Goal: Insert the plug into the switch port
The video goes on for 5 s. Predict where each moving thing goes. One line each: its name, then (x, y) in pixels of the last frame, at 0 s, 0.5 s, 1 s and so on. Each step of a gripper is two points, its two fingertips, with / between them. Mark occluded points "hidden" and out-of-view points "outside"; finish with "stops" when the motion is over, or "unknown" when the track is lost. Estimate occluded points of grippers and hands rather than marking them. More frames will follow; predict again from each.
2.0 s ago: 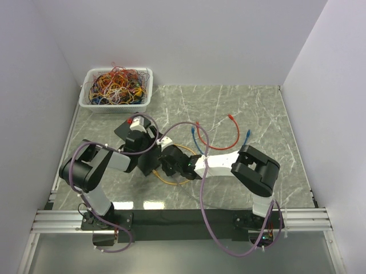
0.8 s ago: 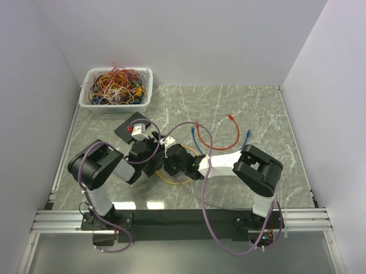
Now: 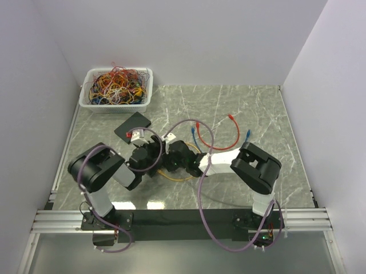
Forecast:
black network switch: (154, 159) (154, 159) (154, 158) (154, 158) (141, 171) (135, 178) stops
black network switch: (132, 127) (132, 127) (132, 127) (132, 127) (132, 127) (132, 127) (132, 127) (132, 127) (132, 127) (134, 128) (145, 133)
yellow ethernet cable: (182, 162) (182, 162) (182, 162) (182, 162) (172, 172) (166, 177) stops
grey ethernet cable: (208, 195) (208, 194) (208, 194) (208, 194) (200, 198) (196, 200) stops
blue ethernet cable: (220, 148) (220, 148) (220, 148) (220, 148) (220, 148) (220, 148) (220, 148) (220, 148) (220, 148) (214, 150) (203, 156)
robot's left gripper: (159, 145)/(171, 142) (170, 151)/(183, 145) (143, 154)/(158, 146) (132, 153)/(147, 144) (126, 155)/(143, 146) (122, 152)/(138, 142) (111, 146)/(124, 133) (109, 142)/(120, 129) (112, 129)/(123, 117) (126, 122)/(137, 114) (137, 126)/(148, 120)
robot's right gripper: (163, 163)/(167, 160) (165, 161)/(176, 154) (166, 147)/(178, 142) (156, 150)/(167, 146) (143, 166)/(152, 160) (146, 158)/(156, 151) (178, 130)/(190, 129) (186, 130)/(196, 130) (189, 132)/(195, 132) (188, 137)/(189, 137) (168, 150)/(168, 150)

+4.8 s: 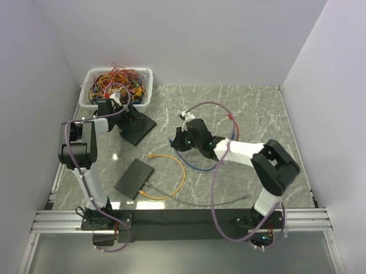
black network switch: (138, 129) (154, 139) (155, 140) (155, 140) (156, 140) stops
blue ethernet cable: (206, 154) (198, 160) (203, 157) (204, 158) (203, 159) (203, 159) (201, 160) stops
robot's left gripper: (132, 123)/(143, 116) (147, 132)/(159, 127) (145, 136)/(157, 130) (146, 137)/(158, 130) (147, 136)/(159, 130) (149, 135)/(161, 129) stops
robot's right gripper: (172, 145)/(173, 145) (167, 154)/(167, 154) (173, 150)/(174, 150) (171, 151)/(172, 151) (169, 154)/(170, 153) (168, 154)/(169, 154) (170, 154)/(171, 153) (168, 154)/(169, 154) (167, 156)/(167, 155) stops

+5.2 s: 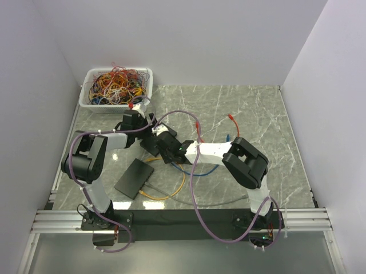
black network switch: (158, 139) (159, 139) (159, 137) (158, 136) (158, 136) (159, 135) (159, 135) (160, 135) (159, 136) (162, 138) (166, 147)
blue ethernet cable: (200, 160) (201, 159) (202, 157) (202, 157) (202, 154) (201, 149) (201, 147) (201, 146) (201, 146) (202, 146) (201, 159)
robot's left gripper: (150, 134)/(163, 130) (151, 133)/(164, 130) (151, 132)/(164, 129) (151, 131)/(164, 128) (151, 130)/(164, 128) (151, 129)/(165, 127) (152, 130)/(165, 127) (153, 131)/(166, 128) (152, 134)/(165, 130) (153, 136)/(166, 132) (158, 140)/(172, 135)
robot's right gripper: (165, 157)/(166, 156) (166, 154)/(167, 154) (167, 153)/(168, 152) (166, 152)/(167, 151) (166, 150)/(167, 149) (166, 148)/(167, 148) (167, 147)/(167, 146) (167, 148)/(168, 148) (169, 149)/(169, 148) (170, 152)/(171, 151) (161, 162)/(167, 156)

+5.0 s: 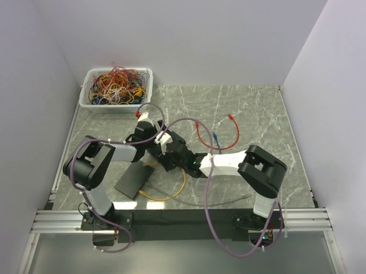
red ethernet cable: (220, 135) (220, 135) (220, 135) (220, 135) (219, 134) (210, 138) (193, 149) (192, 153) (200, 152) (203, 156) (200, 155)
robot's left gripper: (158, 140)/(172, 136) (157, 143)/(171, 138) (149, 149)/(163, 144) (144, 154)/(159, 148) (142, 156)/(158, 150) (142, 156)/(157, 150) (133, 152)/(149, 145) (127, 152)/(143, 145) (136, 142)/(151, 135) (149, 134)/(162, 129) (151, 136)/(165, 131)
robot's right gripper: (161, 161)/(167, 155) (158, 157)/(170, 148) (182, 122)/(195, 121) (193, 129)/(202, 129) (194, 127)/(199, 127) (195, 131)/(196, 131) (164, 156)/(165, 155) (165, 156)/(166, 156) (178, 154)/(179, 153) (182, 159)/(183, 158) (173, 157)/(174, 156)

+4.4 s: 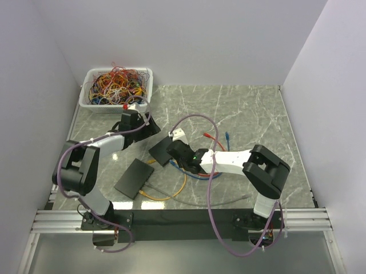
black network switch: (168, 149) (166, 147) (163, 145) (162, 143) (161, 141) stops
blue ethernet cable: (206, 161) (204, 161) (201, 161) (200, 161) (200, 160) (200, 155) (201, 149) stops
red ethernet cable: (204, 156) (201, 156) (198, 155) (197, 153) (196, 151) (196, 150) (197, 145) (197, 142) stops
robot's left gripper: (146, 135)/(160, 129) (151, 135)/(165, 130) (154, 135)/(167, 131) (157, 132)/(170, 129) (158, 132)/(172, 130) (155, 133)/(169, 130) (155, 133)/(163, 131) (155, 132)/(162, 131) (157, 131)/(161, 130) stops
robot's right gripper: (183, 158)/(184, 157) (175, 158)/(176, 157) (171, 158)/(172, 158) (172, 156)/(173, 156) (171, 154)/(172, 153) (171, 153)/(172, 153) (173, 151)/(174, 151) (174, 150)/(174, 149) (174, 149)/(175, 148) (173, 147)/(173, 147) (171, 147)/(171, 147)

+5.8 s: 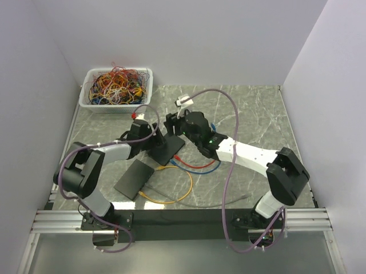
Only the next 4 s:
robot's left gripper: (151, 144)/(165, 139) (124, 136)/(139, 128) (96, 155)/(112, 145) (94, 141)/(110, 133) (99, 133)/(117, 127) stops
robot's right gripper: (165, 122)/(176, 117) (173, 132)/(185, 127) (181, 131)/(194, 126) (185, 127)/(198, 124) (192, 127)/(205, 126) (195, 129)/(207, 129) (196, 129)/(209, 130) (197, 130)/(210, 131) (194, 131)/(207, 132)

